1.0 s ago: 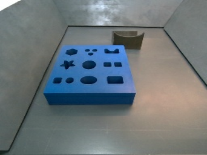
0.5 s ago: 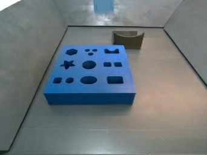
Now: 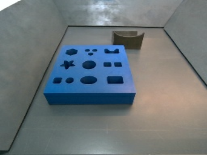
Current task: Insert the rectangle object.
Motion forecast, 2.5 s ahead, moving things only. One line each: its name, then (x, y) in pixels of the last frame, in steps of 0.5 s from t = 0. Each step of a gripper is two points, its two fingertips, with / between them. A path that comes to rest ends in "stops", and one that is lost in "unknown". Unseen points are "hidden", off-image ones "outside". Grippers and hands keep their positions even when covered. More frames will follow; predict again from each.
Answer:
light blue rectangular block: hidden (120, 19) (129, 41) (123, 56) (118, 63) (118, 66)
gripper: outside (131, 11)/(111, 11) (137, 41)/(121, 42) (131, 57)/(116, 56) (125, 63)/(110, 63) (126, 65)/(111, 65)

